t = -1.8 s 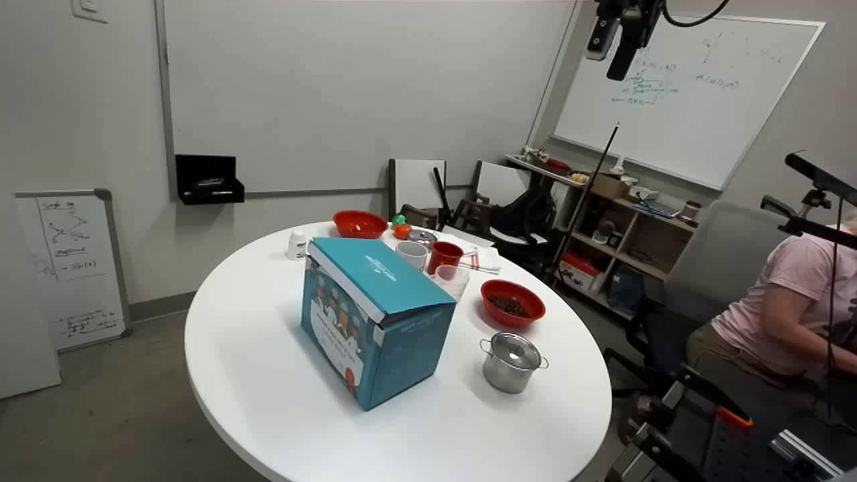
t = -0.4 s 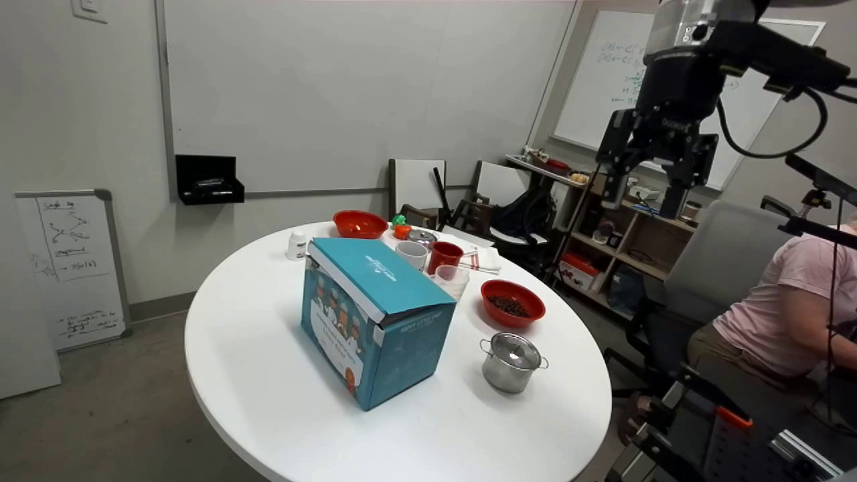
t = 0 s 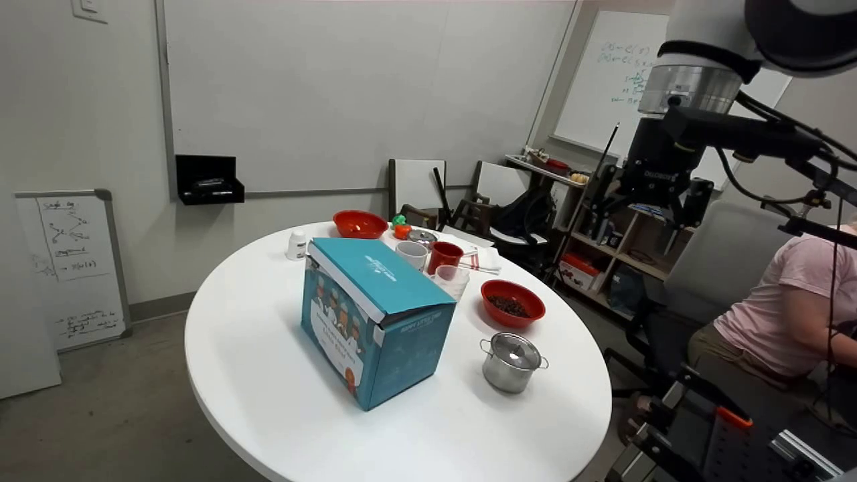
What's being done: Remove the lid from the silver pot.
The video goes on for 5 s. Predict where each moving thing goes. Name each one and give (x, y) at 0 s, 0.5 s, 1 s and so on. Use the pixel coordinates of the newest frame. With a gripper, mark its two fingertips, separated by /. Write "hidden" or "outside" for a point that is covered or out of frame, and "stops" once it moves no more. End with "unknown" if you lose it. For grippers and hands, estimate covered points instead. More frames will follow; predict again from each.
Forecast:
gripper: (655, 251)/(595, 242) (657, 251)/(595, 241) (626, 250)/(568, 239) (611, 281)/(556, 272) (577, 304)/(526, 303) (563, 330)/(514, 329) (559, 341)/(510, 337) (554, 342)/(506, 333) (550, 341)/(504, 331) (538, 364)/(502, 356) (519, 372)/(511, 370)

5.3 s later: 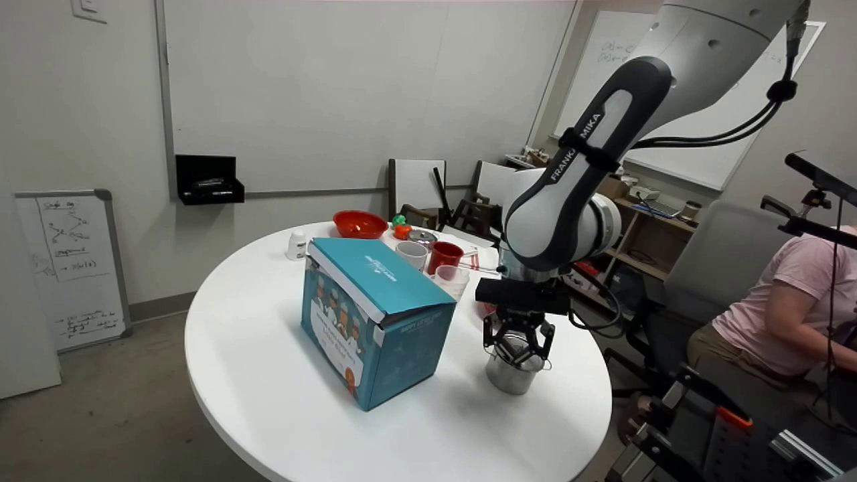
gripper: (514, 368)/(514, 368) (530, 355)/(505, 348) (549, 344)/(518, 335) (543, 337)/(524, 331) (553, 318)/(518, 311) (538, 302)/(494, 298) (557, 319)/(509, 313) (552, 321)/(511, 310) (545, 337)/(510, 325) (552, 351)/(517, 338) (557, 346)/(524, 334)

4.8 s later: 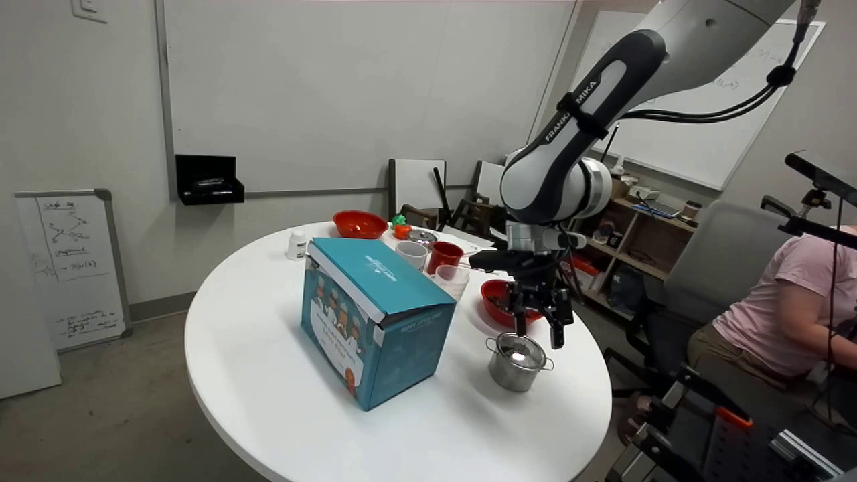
gripper: (556, 349)/(523, 337) (552, 344)/(520, 332) (543, 345)/(512, 333) (541, 344)/(510, 332) (541, 326)/(509, 314) (553, 333)/(515, 322) (564, 338)/(525, 326) (559, 339)/(520, 324) (526, 332)/(492, 309) (527, 337)/(492, 315) (526, 345)/(494, 322)

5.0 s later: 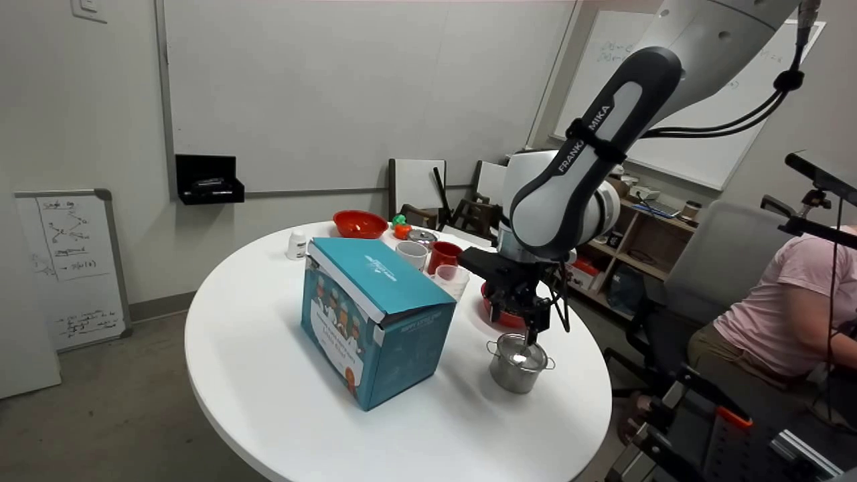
silver pot lid: (522, 352) (522, 352) (522, 352) (522, 352) (522, 352) (524, 353) (524, 355) (526, 351) (518, 318) (495, 295) (485, 315)
gripper: (526, 345)/(494, 322) (521, 345)/(491, 321) (511, 350)/(482, 324) (516, 357)/(487, 329) (530, 358)/(500, 332) (526, 349)/(510, 334) (527, 351)/(511, 336) (534, 353)/(516, 339) (526, 312)/(510, 301) (495, 287)/(482, 276) (469, 304)/(457, 294)

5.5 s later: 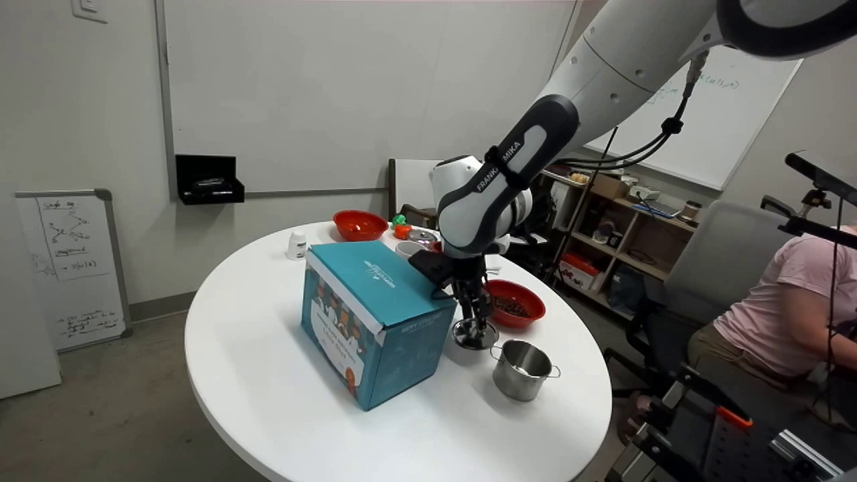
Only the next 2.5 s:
gripper: (481, 330)/(468, 319) (473, 332)/(463, 321) (473, 331)/(457, 313) (468, 325)/(451, 303) (468, 317)/(449, 295) (468, 318)/(450, 296)

